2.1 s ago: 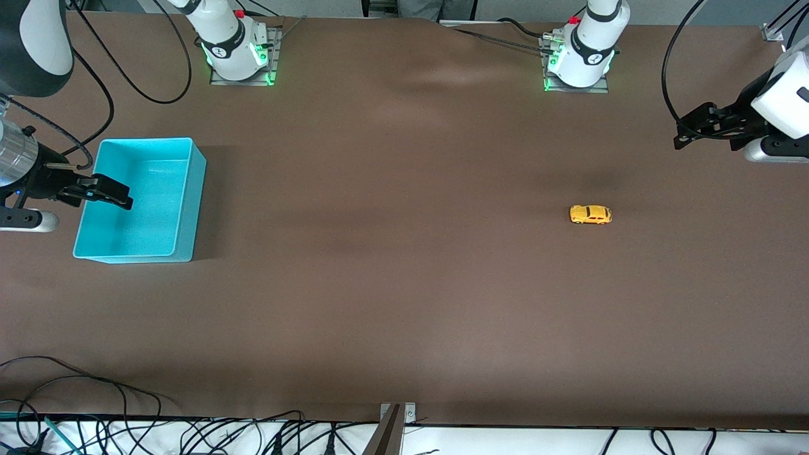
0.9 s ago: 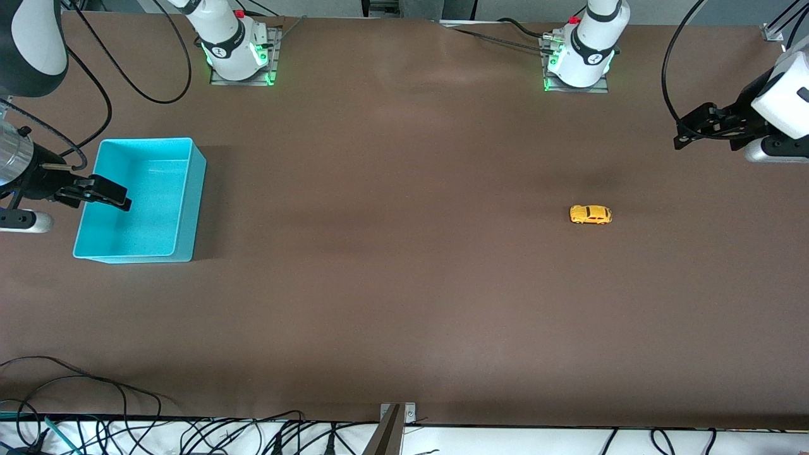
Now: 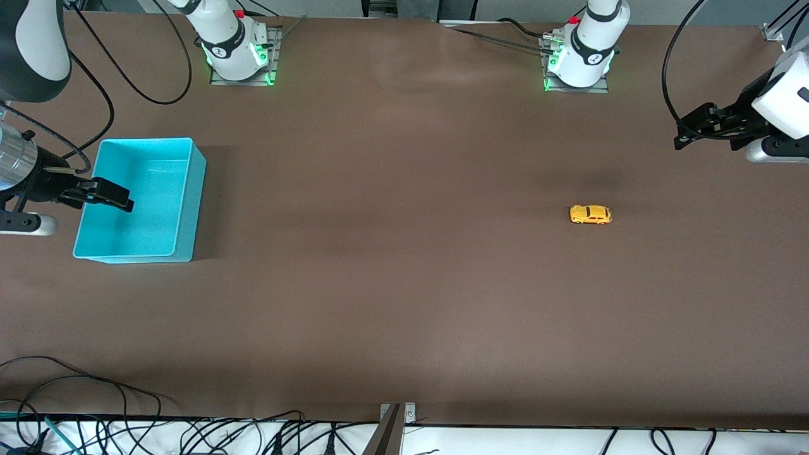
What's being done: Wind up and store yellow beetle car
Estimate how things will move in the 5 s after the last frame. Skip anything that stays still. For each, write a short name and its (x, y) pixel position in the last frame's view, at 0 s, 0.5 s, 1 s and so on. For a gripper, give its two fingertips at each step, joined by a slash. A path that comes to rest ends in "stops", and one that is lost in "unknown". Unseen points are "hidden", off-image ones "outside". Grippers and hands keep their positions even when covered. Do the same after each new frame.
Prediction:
robot's left gripper: (679, 143)/(730, 144) (679, 143)/(730, 144) (679, 143)/(731, 144) (680, 143)/(731, 144) (680, 143)/(731, 144) (677, 142)/(728, 143) (673, 148)/(721, 148) (665, 168)/(710, 166) (656, 179)/(698, 177) (642, 194)/(681, 192) (624, 200)/(660, 198)

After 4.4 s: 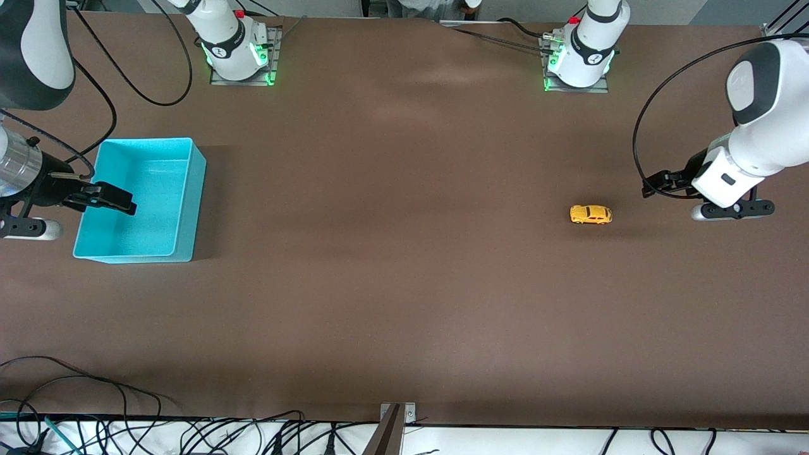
yellow beetle toy car: (590, 215) (590, 215) (590, 215) (590, 215) (590, 215) (590, 215) (590, 215) (590, 215) (590, 215) (594, 216) (615, 219)
robot's left gripper: (645, 192)/(684, 190) (627, 200)/(663, 198) (613, 200)/(648, 199) (606, 190)/(639, 200) (602, 180)/(625, 205) (601, 187)/(611, 217) (592, 196)/(599, 225) (588, 203)/(591, 222) (589, 208)/(590, 222) (593, 209)/(594, 223) (613, 211)/(614, 225)

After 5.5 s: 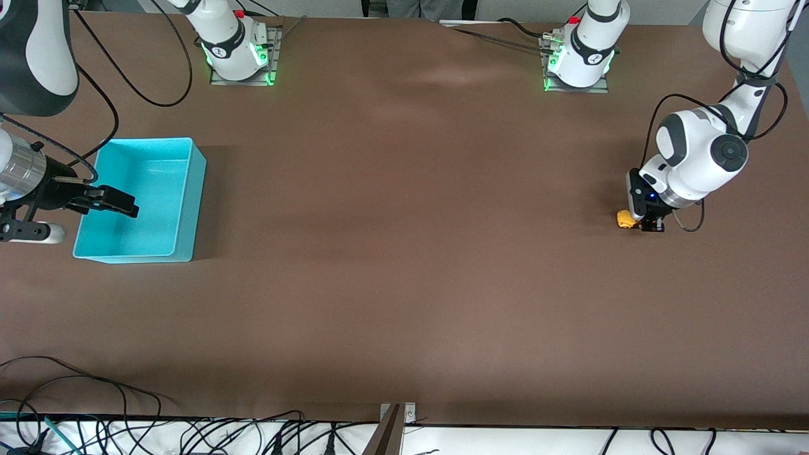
yellow beetle toy car: (637, 220) (650, 220) (650, 221) (644, 221) (571, 217) (415, 214) (279, 211) (256, 212) (234, 212) (225, 212) (225, 212)
robot's left gripper: (636, 212)/(638, 226) (648, 213)/(650, 227) (647, 213)/(649, 228) (645, 213)/(648, 235) (646, 210)/(651, 240) (648, 213)/(652, 242) (666, 215)/(673, 246) (682, 213)/(693, 244) (703, 201)/(717, 235) (732, 192)/(759, 229) (764, 153)/(802, 194)
robot's right gripper: (90, 209)/(134, 212) (90, 209)/(134, 212) (89, 209)/(133, 212) (90, 209)/(133, 212) (90, 209)/(133, 212) (90, 209)/(133, 212) (90, 209)/(133, 212) (93, 209)/(137, 211) (129, 225)/(170, 206) (176, 224)/(199, 193) (196, 232)/(205, 198)

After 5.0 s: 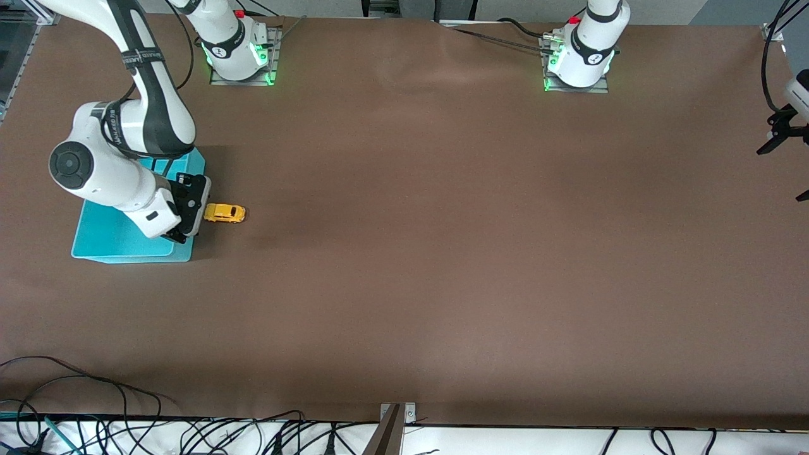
yellow beetle toy car: (225, 212) (225, 212) (225, 212) (225, 213) (224, 217) (224, 220) (211, 210) (159, 195) (134, 193) (141, 197) (149, 198)
robot's left gripper: (764, 154)/(801, 196) (740, 132)/(786, 170) (708, 127)/(762, 155) (713, 131)/(771, 149) (700, 138)/(756, 142) (695, 139)/(750, 140) stops
robot's right gripper: (195, 232)/(205, 197) (210, 232)/(216, 200) (213, 231)/(220, 200) (216, 229)/(222, 198) (219, 229)/(225, 201) (221, 226)/(224, 211) (215, 221)/(219, 205) (136, 203)/(144, 187) (137, 204)/(144, 189) (137, 204)/(144, 190) (145, 205)/(151, 191)

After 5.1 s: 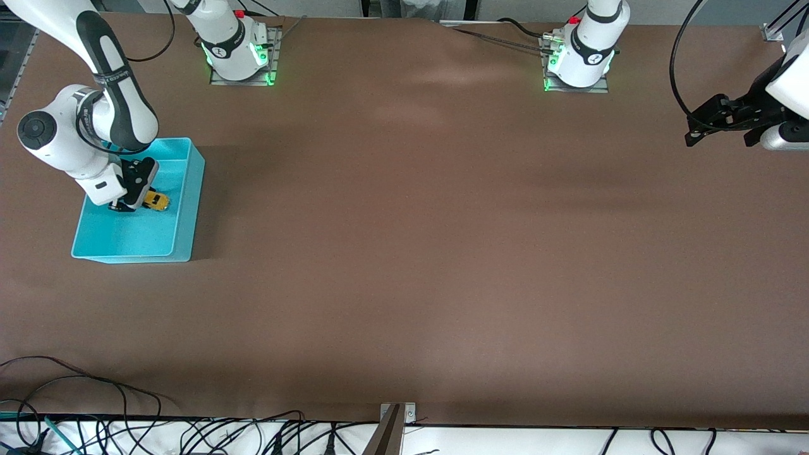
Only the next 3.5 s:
robot's right gripper: (145, 205)/(152, 192) (147, 207)/(153, 193) (142, 211)/(152, 192) (113, 216)/(128, 190) (78, 220)/(107, 194) (82, 206)/(125, 200) (94, 199)/(135, 203) (93, 199)/(135, 204)

